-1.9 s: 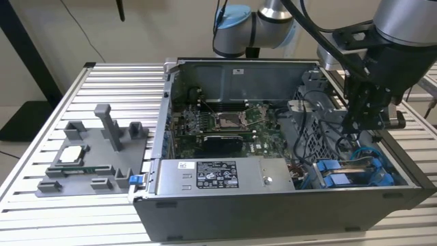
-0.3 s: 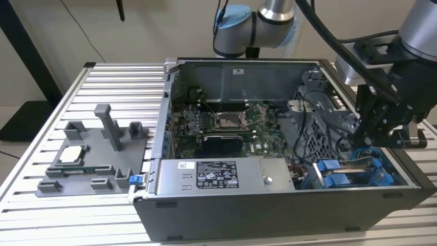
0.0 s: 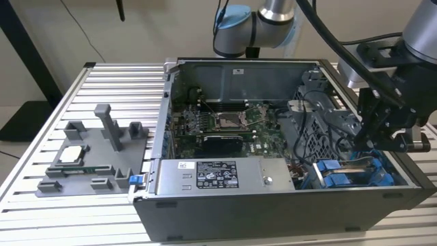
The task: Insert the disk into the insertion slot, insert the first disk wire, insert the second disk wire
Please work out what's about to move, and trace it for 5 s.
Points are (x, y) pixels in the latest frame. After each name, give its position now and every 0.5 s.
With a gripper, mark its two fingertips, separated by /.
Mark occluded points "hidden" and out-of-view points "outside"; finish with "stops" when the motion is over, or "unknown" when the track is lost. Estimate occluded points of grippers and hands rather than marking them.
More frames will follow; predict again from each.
gripper: (366, 147)/(366, 147) (370, 152)/(370, 152) (369, 152)/(369, 152) (370, 156)/(370, 156) (372, 159)/(372, 159) (371, 159)/(371, 159) (370, 159)/(370, 159) (368, 160)/(368, 160) stops

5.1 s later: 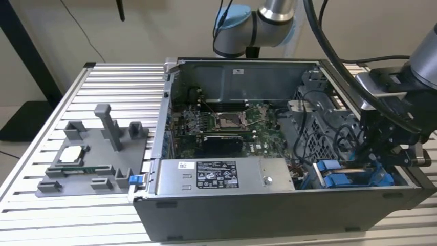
gripper: (367, 158)/(367, 158) (368, 158)/(368, 158) (367, 159)/(367, 159) (366, 159)/(366, 159) (365, 160)/(365, 160) (363, 157)/(367, 165) (357, 137)/(380, 181) (358, 137)/(381, 180) (360, 133)/(384, 177) (364, 128)/(389, 172) (367, 123)/(393, 168)

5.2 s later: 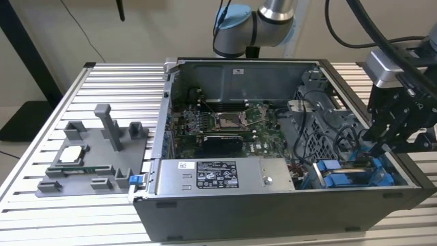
gripper: (368, 122)/(395, 166) (369, 121)/(396, 165) (369, 120)/(397, 165) (370, 118)/(397, 163) (370, 116)/(397, 159) (373, 113)/(400, 156) (377, 113)/(405, 156) (378, 114)/(407, 156) (376, 115)/(406, 157) (376, 117)/(400, 152) (380, 134)/(380, 134)

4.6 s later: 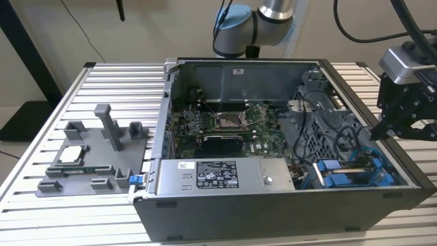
gripper: (382, 135)/(382, 135) (380, 133)/(380, 133) (382, 131)/(382, 131) (380, 128)/(380, 128) (373, 127)/(373, 127) (364, 129)/(364, 129) (359, 132)/(359, 132) (356, 135)/(356, 135) stops

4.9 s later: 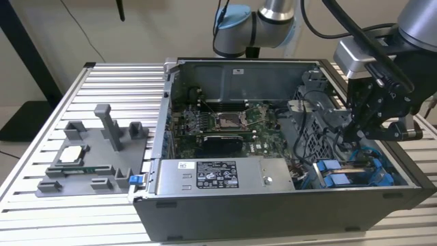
gripper: (355, 138)/(355, 138) (355, 138)/(355, 138) (355, 141)/(355, 141) (355, 144)/(355, 144) (356, 146)/(356, 146) (356, 147)/(356, 147) (356, 147)/(356, 147) (357, 148)/(357, 148) (358, 152)/(358, 152) (358, 155)/(358, 155) (358, 156)/(358, 156)

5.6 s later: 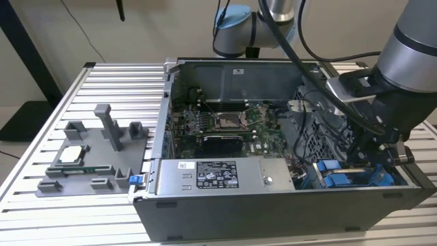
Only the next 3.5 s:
gripper: (358, 157)/(358, 157) (360, 158)/(360, 158) (360, 158)/(360, 158) (359, 159)/(359, 159) (357, 156)/(361, 164) (353, 132)/(378, 176) (355, 128)/(381, 173) (359, 123)/(386, 168)

